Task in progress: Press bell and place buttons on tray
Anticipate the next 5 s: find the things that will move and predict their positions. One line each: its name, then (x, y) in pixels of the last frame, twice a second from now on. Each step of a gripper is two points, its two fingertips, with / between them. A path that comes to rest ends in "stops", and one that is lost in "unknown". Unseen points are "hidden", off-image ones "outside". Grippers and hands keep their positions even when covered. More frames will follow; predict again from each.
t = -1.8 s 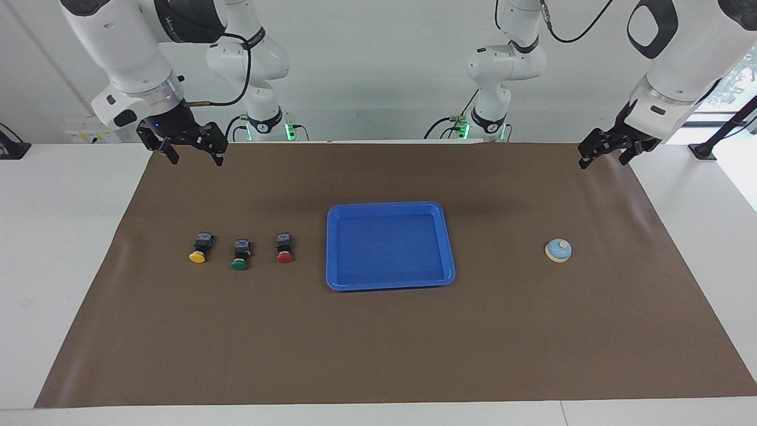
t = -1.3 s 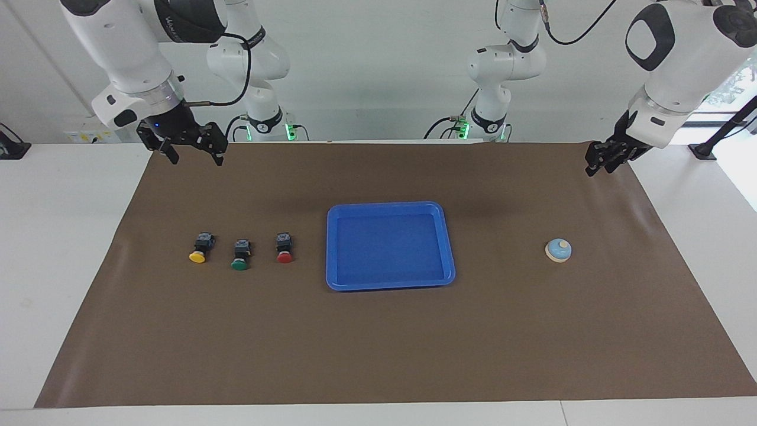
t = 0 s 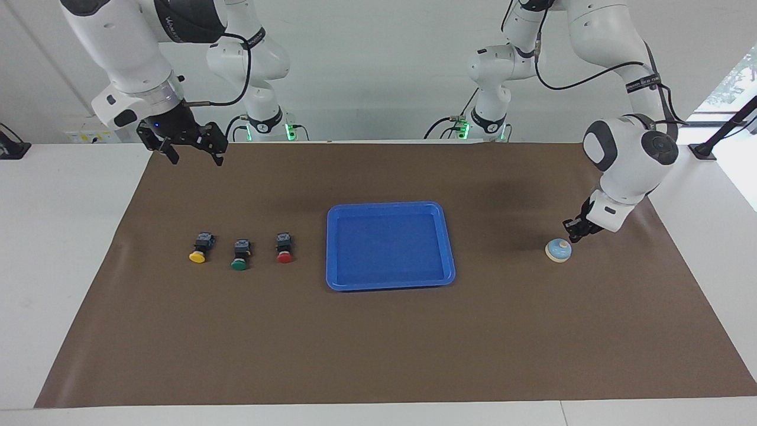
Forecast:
robot's left gripper: (577, 239)/(577, 239) (566, 245)/(567, 245) (570, 241)/(571, 241) (579, 217)/(590, 215) (581, 184)/(616, 179) (586, 164)/(622, 159) (581, 162)/(617, 158) (578, 163)/(614, 158) (569, 165)/(606, 162) (577, 163)/(613, 159) (577, 163)/(613, 158)
robot's right gripper: (177, 160)/(218, 162) (177, 160)/(218, 162) (177, 160)/(218, 162) (177, 160)/(218, 162) (177, 160)/(218, 162) (176, 162)/(218, 163) (179, 202)/(215, 206) (196, 230)/(228, 234) (193, 228)/(222, 233) (188, 235)/(217, 240) (197, 240)/(212, 243)

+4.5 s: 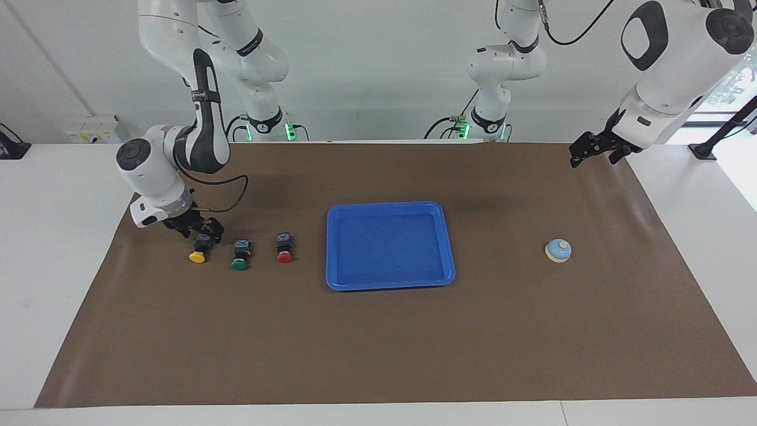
yellow push button: (201, 247) (202, 249) (208, 250) (305, 238) (345, 229) (348, 236) stops
robot's right gripper: (188, 236)/(217, 241) (198, 241)/(211, 243) (201, 243)/(216, 244) (304, 230)/(319, 229) (345, 226)/(359, 226) (340, 230)/(355, 231) (317, 228)/(349, 231) (246, 247)/(281, 244) (232, 252)/(265, 248) (226, 253)/(259, 250) (236, 255)/(251, 254)

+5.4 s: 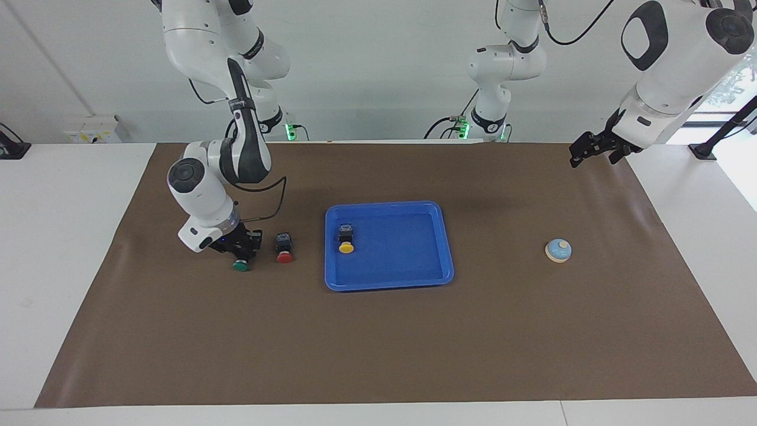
green push button: (241, 257) (323, 235) (364, 230) (373, 234) stops
red push button: (284, 247) (284, 247) (284, 247) (284, 247) (284, 247) (284, 247) (284, 247) (284, 247) (290, 247) (300, 245) (357, 227)
robot's right gripper: (241, 255)/(255, 254) (321, 234)/(335, 232) (365, 229)/(379, 227) (371, 234)/(384, 233) (368, 233)/(388, 231) (323, 235)/(357, 231) (271, 251)/(304, 243) (269, 251)/(300, 243) (269, 248)/(294, 243) (288, 244)/(302, 242) (355, 222)/(369, 219)

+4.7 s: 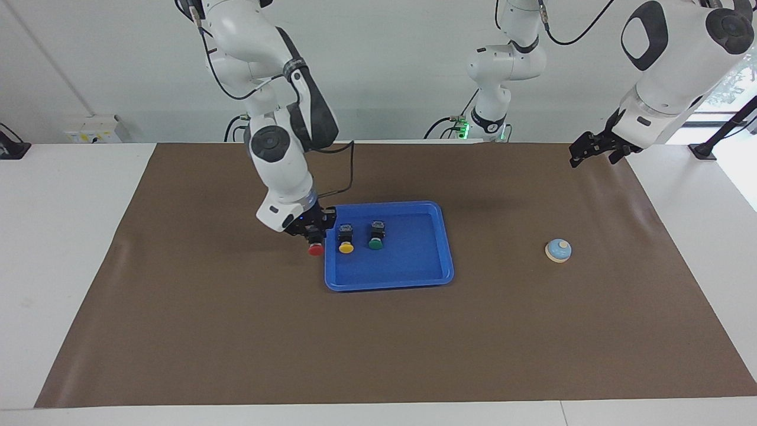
red push button: (315, 240) (390, 218) (410, 219) (409, 228) stops
robot's right gripper: (311, 237)/(326, 234) (384, 216)/(398, 215) (408, 224)/(422, 223) (404, 230)/(417, 229) (401, 230)/(415, 229) (391, 224)/(422, 223) (333, 207)/(370, 204) (257, 189)/(297, 180) (208, 171)/(250, 167) (186, 172)/(228, 170) (187, 171)/(229, 169)

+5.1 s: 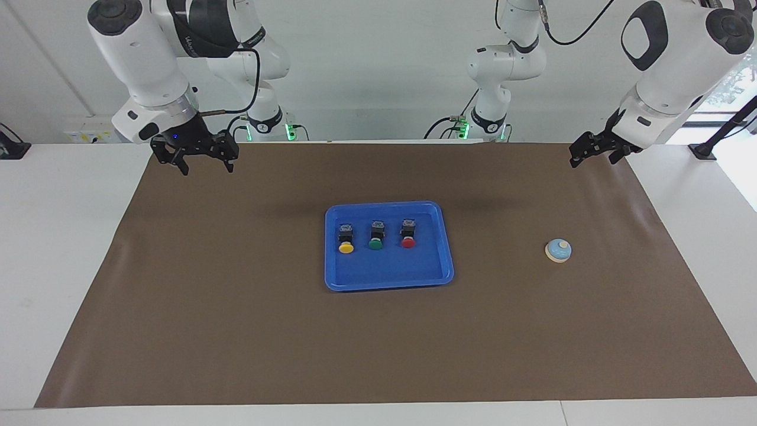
robot's left gripper: (577, 163)/(613, 158) (577, 163)/(613, 158) (576, 163)/(613, 158) (577, 163)/(613, 158) (581, 168)/(615, 163) (601, 187)/(603, 186) (585, 220)/(585, 220) (577, 240)/(577, 240) (567, 245)/(567, 245) (566, 245)/(567, 245) (578, 224)/(590, 221)

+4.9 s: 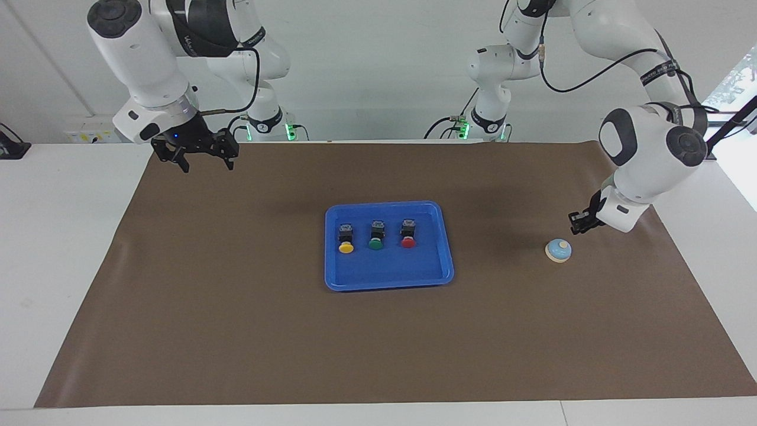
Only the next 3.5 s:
robot's left gripper: (577, 233)/(581, 232) (576, 191)/(606, 186) (574, 175)/(607, 169) (572, 172)/(606, 166) (574, 166)/(609, 161) stops

